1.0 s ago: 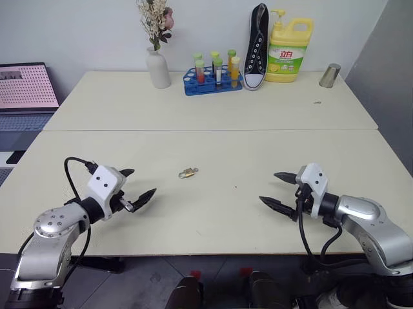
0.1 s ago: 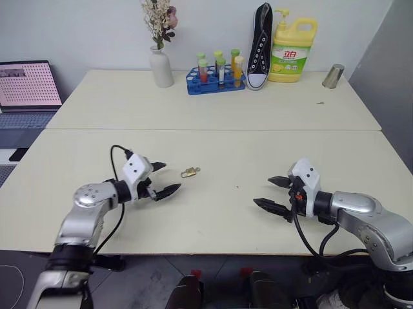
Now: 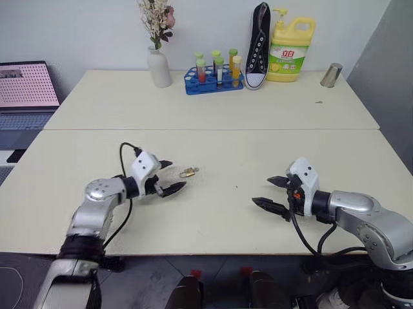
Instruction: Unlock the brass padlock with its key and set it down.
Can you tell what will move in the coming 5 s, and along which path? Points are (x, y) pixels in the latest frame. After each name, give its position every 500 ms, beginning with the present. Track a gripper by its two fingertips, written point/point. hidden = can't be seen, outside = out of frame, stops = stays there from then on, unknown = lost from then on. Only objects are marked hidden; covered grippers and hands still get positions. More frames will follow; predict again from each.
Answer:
brass padlock: (188, 173) (189, 173) (193, 177) (203, 186) (211, 191) (215, 192) (215, 192) (216, 190) (216, 190) (217, 192) (217, 194)
small silver key: (196, 170) (197, 170) (202, 174) (213, 184) (221, 190) (225, 192) (225, 191) (226, 189) (226, 188) (226, 191) (227, 194)
left gripper: (173, 162)/(187, 182) (185, 160)/(196, 178) (198, 171)/(202, 181) (210, 179)/(212, 189) (219, 184)/(219, 195) (223, 185)/(222, 197) (223, 185)/(223, 196) (224, 183)/(224, 194) (224, 183)/(224, 194) (224, 186)/(224, 197) (225, 187)/(224, 198)
right gripper: (267, 180)/(252, 198) (261, 178)/(245, 198) (261, 174)/(245, 197) (255, 175)/(240, 200) (238, 177)/(226, 201) (227, 184)/(222, 196) (224, 190)/(223, 192) (224, 188)/(224, 190) (225, 187)/(224, 189) (225, 188)/(224, 191) (234, 185)/(226, 198)

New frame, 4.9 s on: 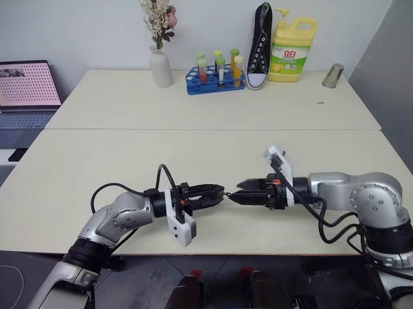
brass padlock: (217, 194) (218, 194) (218, 194) (217, 194) (224, 186) (222, 186) (221, 187) (221, 188) (222, 188) (226, 192) (225, 196)
left gripper: (225, 187)/(224, 198) (226, 187)/(225, 199) (226, 187)/(225, 199) (224, 186)/(225, 202) (196, 174)/(204, 192) (210, 173)/(212, 178) (218, 183)/(219, 186) (221, 189)/(221, 191) (220, 185)/(220, 187) (205, 195)/(207, 208) (197, 196)/(201, 223)
right gripper: (236, 185)/(228, 196) (226, 182)/(217, 203) (218, 189)/(216, 196) (215, 190)/(213, 195) (226, 183)/(225, 188) (225, 184)/(224, 189) (225, 184)/(223, 190) (225, 185)/(223, 190) (225, 185)/(223, 192) (230, 190)/(228, 196) (229, 194)/(226, 201)

